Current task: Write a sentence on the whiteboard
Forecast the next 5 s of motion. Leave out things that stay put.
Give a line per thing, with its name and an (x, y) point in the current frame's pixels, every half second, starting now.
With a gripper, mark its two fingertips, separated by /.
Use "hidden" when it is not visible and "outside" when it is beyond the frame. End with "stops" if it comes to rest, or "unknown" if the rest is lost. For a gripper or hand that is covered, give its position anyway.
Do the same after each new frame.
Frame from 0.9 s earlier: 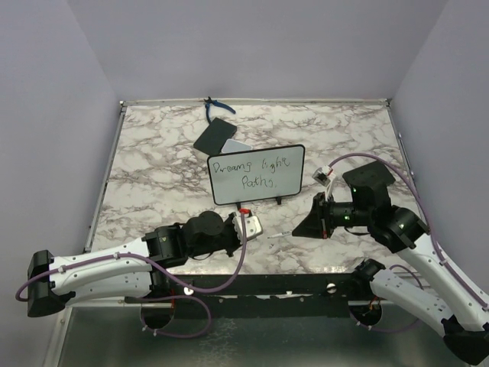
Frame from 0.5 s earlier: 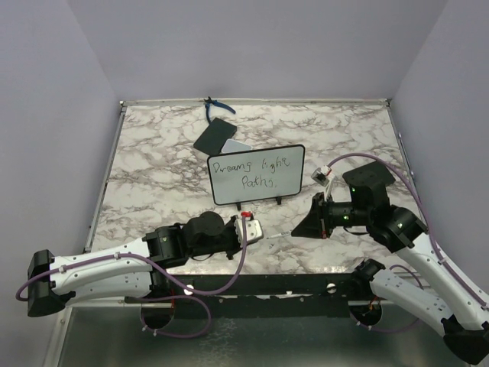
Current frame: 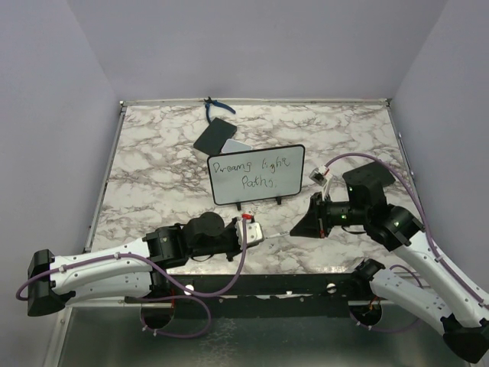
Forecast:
white marker pen: (284, 234) (283, 235) (283, 235) (280, 237) (278, 240) (276, 242) stops
robot's left gripper: (258, 240)/(258, 242) (258, 241)/(258, 243) (258, 242)/(259, 244) (259, 244)/(259, 246) (262, 245)/(262, 248) (264, 246)/(264, 248) (260, 255)/(261, 256) (271, 254)/(271, 255) (271, 252)/(272, 253) (268, 253)/(269, 254) (266, 245)/(271, 253)
robot's right gripper: (291, 232)/(292, 231) (290, 232)/(291, 232) (290, 233)/(291, 232) (287, 235)/(288, 234) (283, 238)/(284, 237) (282, 241)/(282, 240) (275, 250)/(275, 249) (281, 247)/(282, 247) (279, 246)/(280, 245) (273, 246)/(274, 245) (271, 247)/(273, 246)

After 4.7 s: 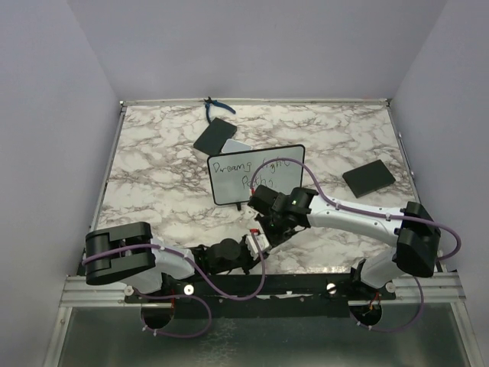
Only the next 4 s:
white marker pen: (275, 245) (278, 245) (281, 245) (285, 242) (279, 237) (269, 238) (264, 243) stops
black marker cap: hidden hidden (266, 255) (270, 249) (263, 242) (253, 242) (247, 245) stops
robot's left gripper: (267, 253)/(268, 254) (263, 238)/(271, 250) (250, 245)/(258, 255) (244, 240)/(255, 249) (229, 220)/(242, 224) (224, 214)/(241, 217) (219, 202)/(242, 205) (189, 157)/(215, 155) (141, 156)/(171, 148)
robot's right gripper: (272, 247)/(273, 246) (271, 247)/(272, 246) (269, 250)/(271, 249) (274, 245)/(276, 244) (275, 232)/(276, 232) (263, 239)/(268, 238) (271, 223)/(288, 219) (309, 175)/(333, 177) (341, 159)/(369, 165)

